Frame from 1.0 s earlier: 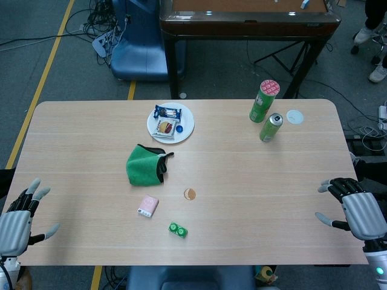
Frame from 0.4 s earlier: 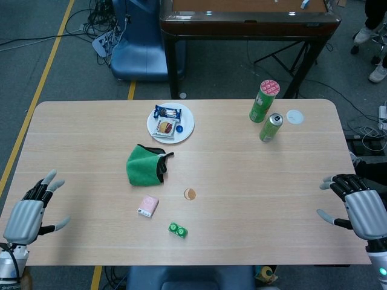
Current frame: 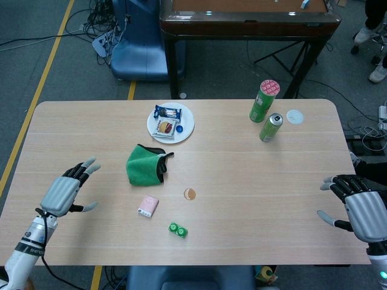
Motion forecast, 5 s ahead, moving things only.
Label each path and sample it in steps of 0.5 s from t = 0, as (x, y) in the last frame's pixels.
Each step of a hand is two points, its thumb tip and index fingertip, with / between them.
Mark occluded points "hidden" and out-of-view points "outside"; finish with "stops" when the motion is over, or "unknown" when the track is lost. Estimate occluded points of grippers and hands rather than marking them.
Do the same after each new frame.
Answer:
green cloth with black trim: (147, 166) (147, 166) (147, 166) (148, 167) (152, 172) (169, 184) (189, 202) (190, 201) (180, 185) (172, 177) (191, 191)
left robot hand: (97, 203)/(100, 166) (120, 190)/(128, 154) (131, 184)/(139, 150) (142, 181)/(149, 153) (150, 184)/(157, 163) (169, 191)/(175, 173) (189, 210)/(197, 193) (190, 208)/(198, 192) (177, 189)/(186, 174) (172, 183)/(180, 167) (190, 201)/(198, 183)
right robot hand: (317, 212)/(320, 188) (320, 213)/(323, 190) (321, 213)/(324, 190) (323, 212)/(327, 189) stops

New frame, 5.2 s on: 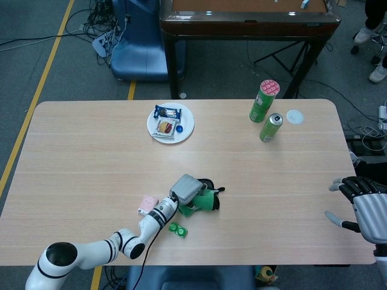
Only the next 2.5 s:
green cloth with black trim: (198, 197) (183, 182) (162, 165) (153, 160) stops
left robot hand: (198, 208)/(205, 189) (180, 189)/(189, 174) (157, 170)/(164, 154) (148, 164)/(155, 138) (147, 165)/(151, 130) (123, 173)/(122, 136)
right robot hand: (325, 213)/(329, 189) (325, 212)/(329, 189) (323, 212)/(326, 189) (322, 212)/(325, 189) (321, 212)/(324, 188) (315, 209)/(317, 185)

